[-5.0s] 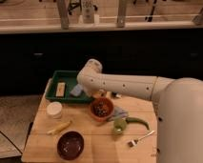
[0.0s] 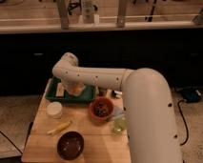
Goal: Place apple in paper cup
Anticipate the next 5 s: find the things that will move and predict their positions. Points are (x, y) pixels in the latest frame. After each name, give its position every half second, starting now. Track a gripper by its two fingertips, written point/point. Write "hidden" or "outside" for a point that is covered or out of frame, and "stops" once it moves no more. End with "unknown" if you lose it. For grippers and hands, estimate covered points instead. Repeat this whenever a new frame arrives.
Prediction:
red-yellow apple: (77, 90) (75, 90) (74, 90) (72, 90) (70, 90) (68, 90) (67, 90) (65, 90) (63, 90) (61, 90) (60, 90)
robot's right gripper: (75, 93)/(73, 95) (71, 93)/(69, 95) (68, 93)/(67, 95) (66, 94)/(64, 95) (64, 94)/(62, 95) (62, 94)/(61, 96) (61, 94)/(60, 96) (60, 94)/(59, 96) (60, 95)/(58, 96) (60, 94)/(57, 97) (59, 95)/(56, 98)

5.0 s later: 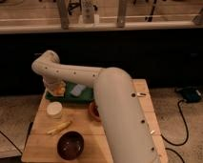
red-yellow apple: (60, 90) (59, 91) (59, 91) (58, 92) (58, 93) (57, 93) (57, 94) (57, 95) (56, 95) stops
robot's right gripper: (59, 95)/(56, 98) (59, 95)/(55, 99) (58, 96)/(55, 99) (58, 95)/(54, 100) (58, 95)/(53, 101) (58, 96)/(52, 102) (58, 96)/(52, 103) (58, 97)/(52, 103) (58, 97)/(52, 104) (57, 98)/(52, 104) (57, 99)/(52, 105)

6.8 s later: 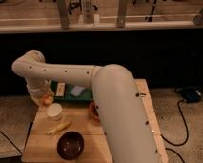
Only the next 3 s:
red-yellow apple: (47, 100) (48, 101) (46, 103) (55, 111) stops
robot's right gripper: (46, 106)/(44, 107) (51, 103)/(40, 112) (56, 100)/(36, 115) (56, 100)/(37, 115) stops

